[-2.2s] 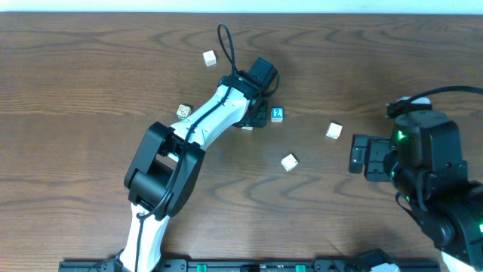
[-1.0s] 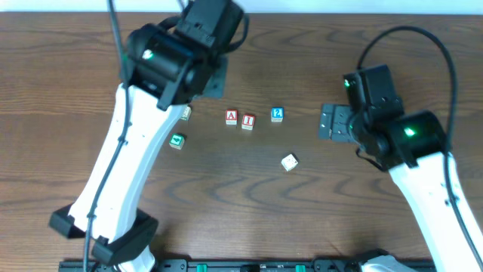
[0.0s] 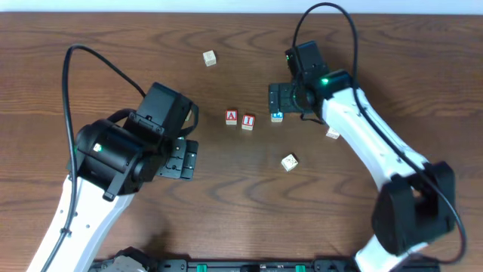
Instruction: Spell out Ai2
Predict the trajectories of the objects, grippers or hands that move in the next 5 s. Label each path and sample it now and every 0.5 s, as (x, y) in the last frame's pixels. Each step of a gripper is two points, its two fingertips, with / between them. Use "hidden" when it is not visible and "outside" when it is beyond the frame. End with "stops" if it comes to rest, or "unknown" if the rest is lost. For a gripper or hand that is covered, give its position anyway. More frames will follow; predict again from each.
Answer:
robot's right gripper: (274, 101)/(310, 101) (272, 111)/(299, 112) (272, 109)/(293, 109) (269, 116)/(287, 116) (274, 116)/(282, 116) (277, 118)/(285, 118) (295, 107)/(304, 108) (275, 125)/(283, 125) (265, 127)/(273, 128) stops

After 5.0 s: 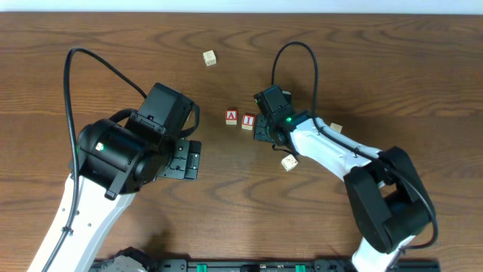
robot's left gripper: (143, 151)/(188, 158) (144, 149)/(190, 156) (144, 149)/(190, 156) (144, 149)/(190, 156) (144, 149)/(190, 156) (144, 149)/(190, 156) (145, 149)/(190, 155) (145, 148)/(190, 155) (145, 148)/(190, 155) (145, 148)/(190, 155) (148, 128)/(192, 132)
robot's right gripper: (264, 129)/(272, 130) (261, 128)/(273, 130) (265, 121)/(278, 123) (281, 126)/(289, 127) (281, 136)/(283, 136) (276, 131)/(279, 132) (272, 129)/(277, 130) (269, 128)/(276, 129) (267, 127)/(277, 129) (268, 128)/(278, 130) (309, 109)/(323, 114)

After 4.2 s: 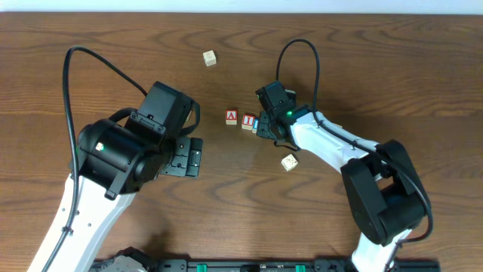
robot's left gripper: (145, 148)/(190, 155) (141, 146)/(187, 152) (158, 141)/(198, 138) (188, 137)/(206, 135) (177, 137)/(204, 135) (147, 147)/(188, 145) (145, 150)/(186, 148) stops
robot's right gripper: (267, 127)/(278, 130) (280, 124)/(292, 127) (322, 109)/(350, 117) (333, 133)/(373, 143) (298, 149)/(332, 155) (268, 145)/(295, 150) (253, 144)/(280, 147) (257, 138)/(283, 140) (258, 137)/(283, 139) (258, 134)/(283, 136) (262, 138)/(286, 139)

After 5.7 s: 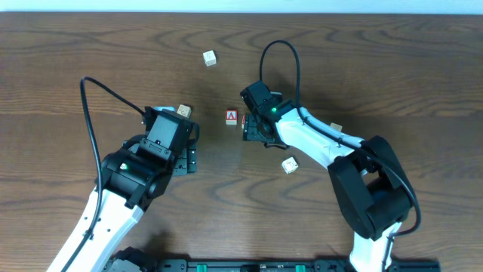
robot's right gripper: (252, 132)/(276, 134) (250, 132)/(274, 135) (257, 126)/(284, 129) (263, 138)/(290, 141) (261, 136)/(287, 140) (261, 135)/(286, 138) (263, 132)/(288, 134) (264, 130)/(288, 132) (272, 120)/(300, 124) (287, 122)/(301, 124) (281, 115)/(294, 118)

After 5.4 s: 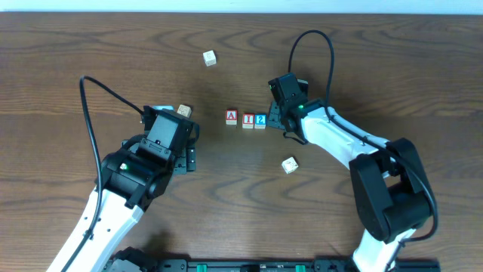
robot's left gripper: (141, 149)/(182, 147) (141, 149)/(182, 147) (141, 149)/(182, 147) (141, 149)/(182, 147) (141, 149)/(182, 147) (152, 129)/(189, 126) (196, 115)/(205, 115) (213, 115)/(218, 115) (218, 113)/(223, 113) (218, 112)/(225, 112) (217, 110)/(227, 110)
robot's right gripper: (277, 115)/(290, 118) (272, 118)/(284, 120) (270, 118)/(283, 121) (269, 118)/(285, 122) (269, 118)/(286, 121) (308, 98)/(345, 110) (350, 120)/(394, 134) (351, 124)/(395, 138) stops

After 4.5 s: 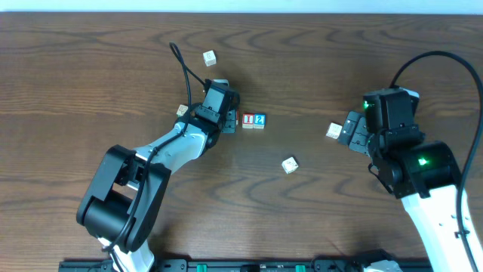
robot's left gripper: (217, 112)/(225, 112) (217, 110)/(227, 110) (217, 110)/(227, 110) (217, 110)/(230, 111) (216, 113)/(229, 113) (215, 114)/(230, 114) (213, 114)/(231, 114) (202, 118)/(220, 118) (141, 110)/(187, 113) (103, 202)/(150, 228) (135, 160)/(176, 169)
robot's right gripper: (354, 123)/(398, 138) (354, 123)/(398, 138) (355, 123)/(398, 138) (355, 123)/(398, 138) (355, 123)/(398, 138) (355, 123)/(398, 138) (354, 123)/(398, 138) (355, 123)/(398, 137) (367, 138)/(414, 151) (384, 248)/(436, 227) (348, 192)/(393, 180)

